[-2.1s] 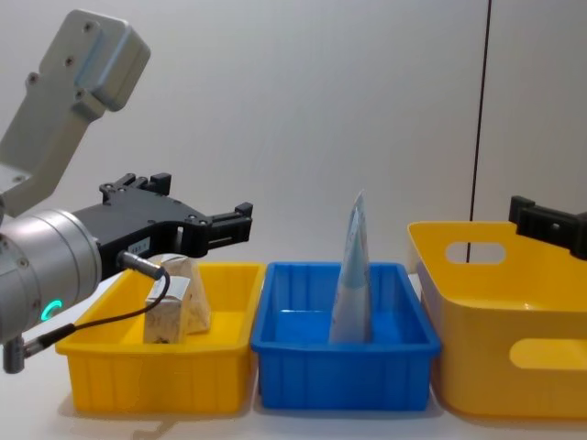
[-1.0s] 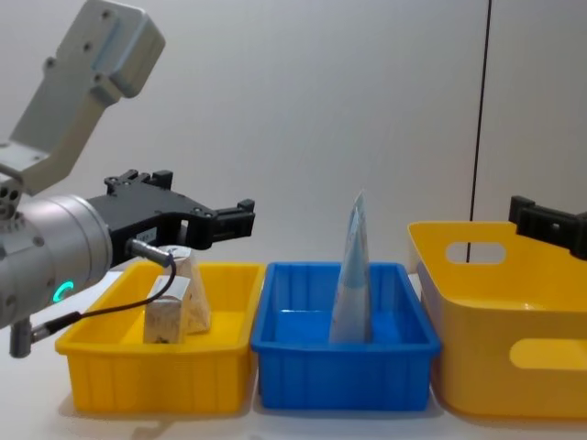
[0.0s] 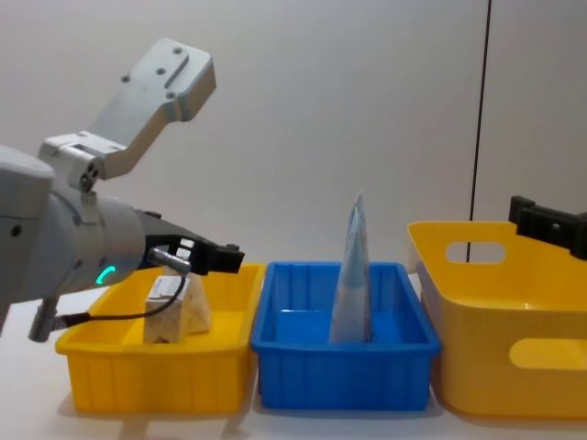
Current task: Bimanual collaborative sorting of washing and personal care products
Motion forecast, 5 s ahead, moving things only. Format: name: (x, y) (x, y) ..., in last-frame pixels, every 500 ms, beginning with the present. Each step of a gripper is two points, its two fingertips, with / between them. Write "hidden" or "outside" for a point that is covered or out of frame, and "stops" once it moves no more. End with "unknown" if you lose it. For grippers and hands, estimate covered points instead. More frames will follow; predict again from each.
white patterned soap box: (167, 321) (167, 321) (167, 321) (167, 321) (167, 321) (167, 321) (167, 321) (165, 321) (160, 321) (150, 307) (147, 250)
left gripper: (234, 257)/(152, 224) (232, 275)/(151, 247) (231, 293)/(150, 270) (227, 300)/(146, 280) (221, 300)/(141, 281) (215, 300)/(135, 282) (217, 306)/(138, 287) (201, 305)/(146, 292) (185, 305)/(149, 297) (174, 291)/(141, 283) (166, 231)/(135, 221)

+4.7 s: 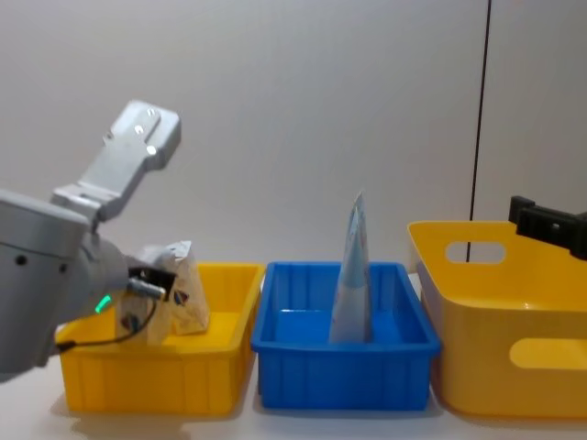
white patterned soap box: (145, 297) (148, 219) (173, 159) (226, 131) (277, 133) (328, 135) (358, 170) (333, 226) (286, 254) (264, 256) (257, 256)
left gripper: (169, 280)/(137, 272) (164, 198)/(135, 186) (183, 132)/(155, 117) (231, 98)/(205, 82) (280, 98)/(255, 76) (329, 97)/(305, 70) (356, 131)/(340, 94) (329, 189)/(323, 146) (282, 219)/(281, 175) (259, 222)/(259, 178) (252, 222)/(252, 179)
right gripper: (515, 209)/(585, 191) (515, 209)/(585, 191) (515, 209)/(585, 191) (515, 209)/(585, 191) (515, 209)/(585, 191) (515, 209)/(585, 191) (515, 209)/(585, 191) (515, 209)/(585, 191) (515, 209)/(585, 191) (510, 205)/(585, 188) (487, 185)/(560, 169)

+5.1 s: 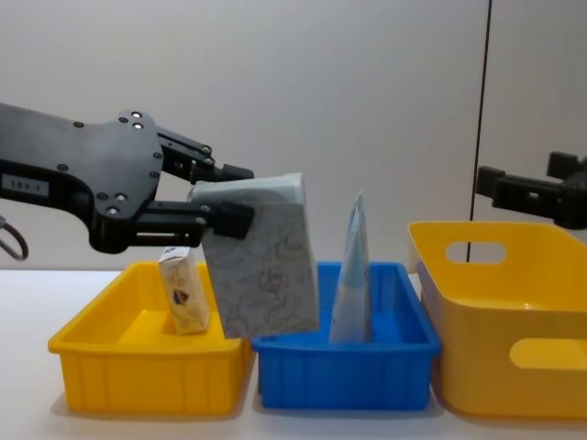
right gripper: (482, 181)/(553, 165) (450, 171)/(505, 148) (421, 182)/(457, 148) (402, 225)/(412, 173) (388, 291)/(378, 215) (362, 300)/(357, 221) (334, 297)/(335, 219) (303, 297)/(310, 218) (274, 293)/(287, 218) (257, 281)/(275, 232) (250, 275)/(272, 236)

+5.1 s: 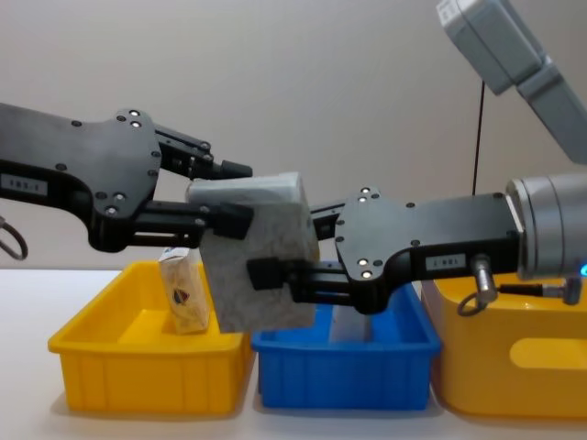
white patterned soap box: (254, 252) (261, 240) (293, 234) (376, 203) (448, 170) (499, 155) (541, 155) (573, 165) (585, 179) (578, 184) (554, 181)
left gripper: (250, 223)/(249, 177) (250, 244)/(250, 165) (247, 253)/(247, 159) stops
right gripper: (249, 274)/(271, 236) (258, 264)/(280, 226) (288, 258)/(310, 218) (369, 225)/(392, 187) (437, 187)/(463, 156) (486, 169)/(515, 144) (525, 166)/(557, 148) (556, 172)/(582, 159) (573, 186)/(585, 176) (566, 193)/(580, 187) (535, 189)/(563, 185)

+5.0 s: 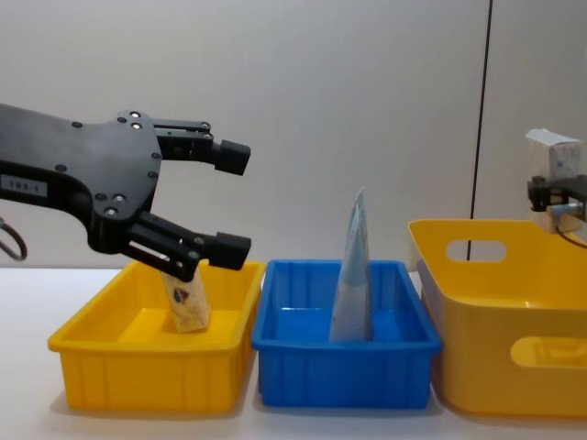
white patterned soap box: (554, 181) (540, 177) (523, 180) (501, 184) (498, 259) (497, 298) (496, 314) (495, 330) stops
right gripper: (535, 189)/(563, 185) (521, 184)/(549, 181) (504, 187)/(532, 183) (483, 192)/(512, 188) (475, 191)/(529, 181) (480, 174)/(547, 163) (493, 146)/(567, 138) (506, 118)/(585, 112) (466, 150)/(551, 140) (426, 181)/(515, 168) (384, 211)/(473, 193)

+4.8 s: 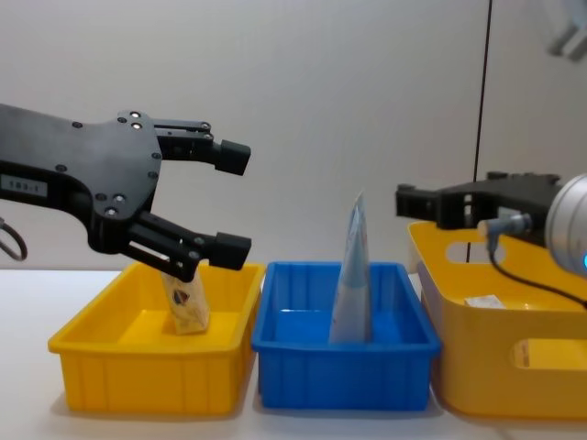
white and light blue tube: (350, 297) (350, 297) (350, 297) (350, 297) (350, 297) (351, 297) (353, 297) (358, 296) (372, 295) (371, 260) (380, 205)
right gripper: (402, 200)/(493, 185) (359, 228)/(443, 204) (328, 245)/(409, 215) (320, 254)/(400, 227) (312, 261)/(391, 234) (313, 254)/(385, 228) (331, 244)/(378, 227) (346, 238)/(372, 228) (354, 241)/(369, 232) (356, 201)/(370, 193) (370, 140)/(384, 133)

